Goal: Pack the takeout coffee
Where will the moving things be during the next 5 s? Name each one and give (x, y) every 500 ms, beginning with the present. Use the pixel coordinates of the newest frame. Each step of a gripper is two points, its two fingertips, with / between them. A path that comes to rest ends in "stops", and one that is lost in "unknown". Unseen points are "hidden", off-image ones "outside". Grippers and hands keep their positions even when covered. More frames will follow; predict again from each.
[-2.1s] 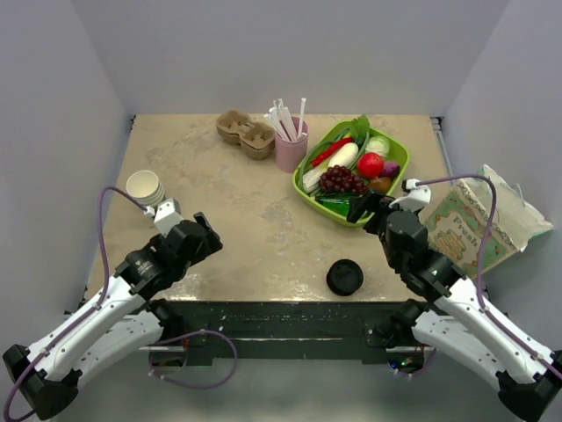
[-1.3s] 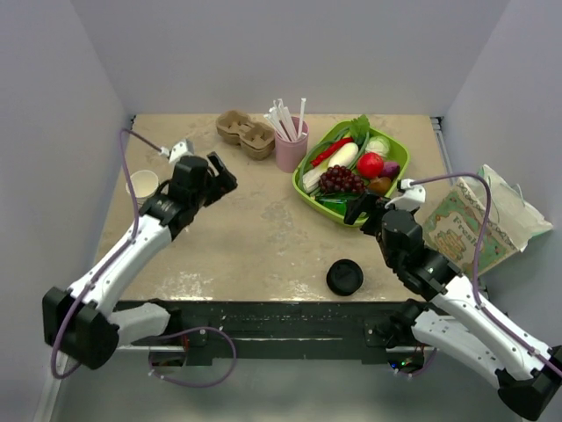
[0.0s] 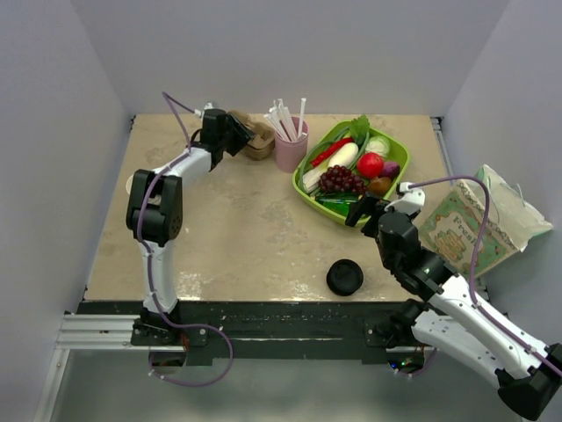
brown cardboard cup carrier: (245, 134) (246, 131) (248, 130) (248, 126) (240, 120) (228, 136) (243, 206) (259, 232) (263, 237) stops
robot's left gripper: (245, 142)/(254, 133) (246, 141)/(254, 133) (246, 139)/(249, 137) (248, 137)/(248, 137) (241, 122)/(241, 122) (218, 152)/(218, 152) (234, 225)/(234, 225) (251, 250)/(254, 249) (240, 250)/(262, 238) (204, 234)/(232, 219) (153, 186)/(176, 167)
robot's right gripper: (351, 203)/(381, 212) (353, 205)/(384, 214) (353, 206)/(384, 215) (353, 206)/(384, 215) (353, 204)/(384, 213) (355, 203)/(385, 212) (355, 204)/(386, 213) (352, 206)/(383, 214) (350, 206)/(381, 214) (339, 205)/(370, 209) (337, 205)/(367, 208)

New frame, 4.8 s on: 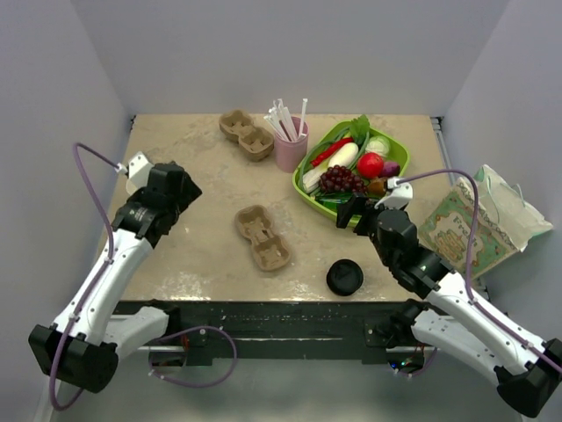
stack of green paper cups: (148, 194) (148, 194) (148, 194) (149, 193) (145, 181) (147, 188) (202, 205) (208, 209) (209, 210) (208, 209) (206, 204)
green paper cup: (145, 189) (145, 189) (145, 189) (145, 187) (139, 175) (142, 181) (198, 198) (203, 202) (204, 203) (203, 202) (200, 199)
robot's left gripper: (165, 210)/(190, 188) (146, 179)/(162, 167) (150, 181)/(157, 176) (150, 177)/(150, 177) (142, 163)/(142, 163) (146, 166)/(146, 166) (210, 189)/(210, 189) (215, 194)/(215, 194) (215, 194)/(215, 194) (216, 194)/(216, 194) (211, 192)/(211, 192)
robot's right gripper: (338, 204)/(368, 208) (339, 203)/(369, 206) (341, 204)/(372, 208) (342, 204)/(372, 208) (342, 204)/(373, 208) (337, 207)/(368, 210) (297, 214)/(322, 209) (233, 226)/(252, 223) (216, 210)/(234, 210) (215, 207)/(233, 210) (209, 206)/(227, 210)

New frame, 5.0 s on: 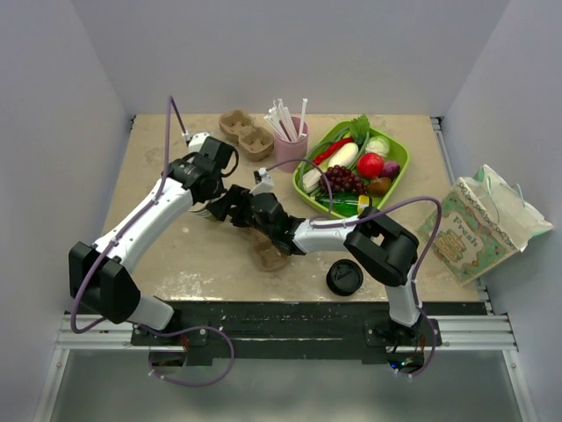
stack of green paper cups: (205, 204) (202, 202) (194, 186) (192, 179) stops
green paper cup: (200, 199) (197, 189) (187, 169) hidden hidden hidden (231, 252) (237, 251) stops
robot's left gripper: (211, 192)/(211, 192) (208, 189)/(208, 189) (188, 159)/(188, 159) (190, 141)/(190, 141) (223, 157)/(223, 157) (229, 248)/(229, 248) (246, 249)/(246, 249) (239, 246)/(261, 249) (203, 209)/(234, 200) (202, 217)/(232, 209) (208, 222)/(237, 215)
robot's right gripper: (209, 206)/(227, 210) (209, 211)/(229, 215) (204, 202)/(226, 204) (224, 204)/(246, 201) (279, 214)/(306, 211) (299, 223)/(327, 220) (302, 224)/(330, 221) (308, 223)/(337, 221) (311, 199)/(342, 199) (327, 223)/(355, 224) (323, 260)/(336, 259)

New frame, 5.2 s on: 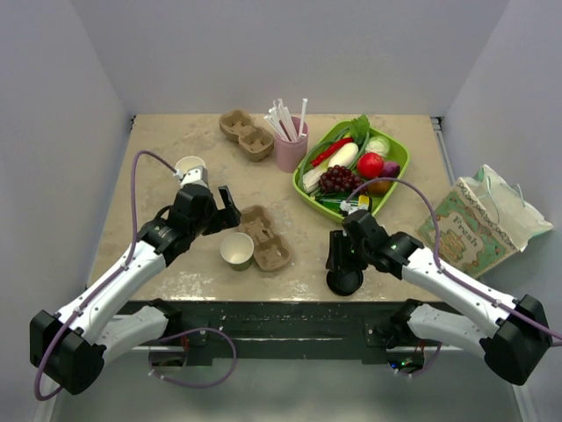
robot's left gripper: (210, 221)/(239, 214) (211, 221)/(240, 214) (210, 221)/(238, 214) (209, 221)/(238, 213) (209, 221)/(238, 213) (211, 220)/(240, 213) (266, 232)/(290, 238) (298, 249)/(321, 256) (307, 253)/(327, 257) (312, 257)/(331, 260) (312, 258)/(331, 261)
robot's right gripper: (327, 266)/(340, 265) (327, 270)/(336, 270) (329, 272)/(333, 272) (331, 272)/(331, 272) (334, 271)/(334, 271) (334, 270)/(334, 270) (331, 272)/(331, 272) (333, 266)/(333, 266) stops

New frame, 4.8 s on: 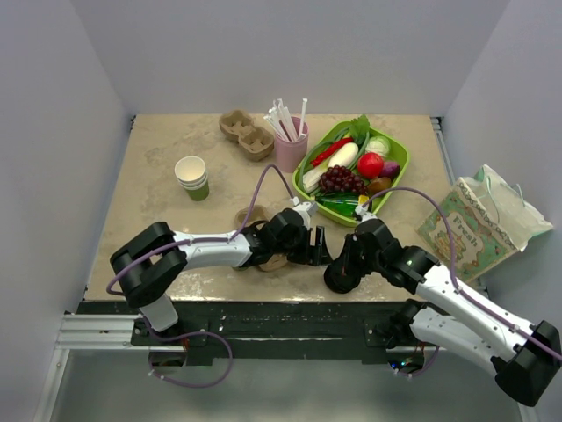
black cup lid: (344, 273) (346, 271) (346, 270) (348, 264) (351, 265) (346, 270) (345, 271) (343, 273) (345, 273) (346, 267) (348, 253)
robot's left gripper: (313, 257)/(332, 261) (312, 259)/(331, 263) (312, 261)/(330, 265) (302, 251)/(326, 255) (315, 249)/(340, 253) (308, 246)/(333, 246) (300, 242)/(325, 242) (294, 247)/(319, 246) (294, 245)/(319, 245) (292, 244)/(318, 245) (291, 240)/(315, 247)
robot's right gripper: (334, 267)/(334, 267) (335, 264)/(335, 264) (335, 262)/(335, 262) (340, 259)/(340, 259) (337, 262)/(337, 262) (336, 262)/(336, 262) (334, 262)/(340, 261) (328, 267)/(337, 266) (332, 268)/(333, 267) (337, 266)/(337, 266) (336, 256)/(336, 256)

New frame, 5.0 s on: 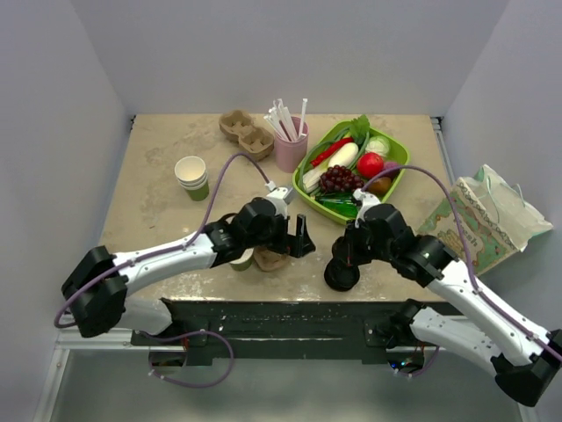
black cup lid: (348, 251) (313, 227) (297, 231) (286, 245) (278, 244) (277, 246) (276, 249) (272, 250) (266, 254) (262, 263) (264, 265)
robot's left gripper: (290, 240)/(314, 247) (281, 236)/(296, 253) (271, 230)/(285, 246) (247, 229)/(273, 223) (242, 236)/(267, 230) (249, 237)/(266, 234) (263, 238)/(263, 238) (257, 242)/(257, 242) (251, 247)/(251, 247) (251, 257)/(251, 257) (237, 247)/(254, 246)
robot's right gripper: (336, 253)/(336, 253) (306, 228)/(306, 228) (303, 233)/(303, 233) (283, 258)/(283, 258) (275, 262)/(275, 262) (273, 260)/(273, 260) (272, 262)/(272, 262) (260, 278)/(267, 245) (267, 276)/(270, 240) (270, 272)/(270, 258) (268, 275)/(269, 268)

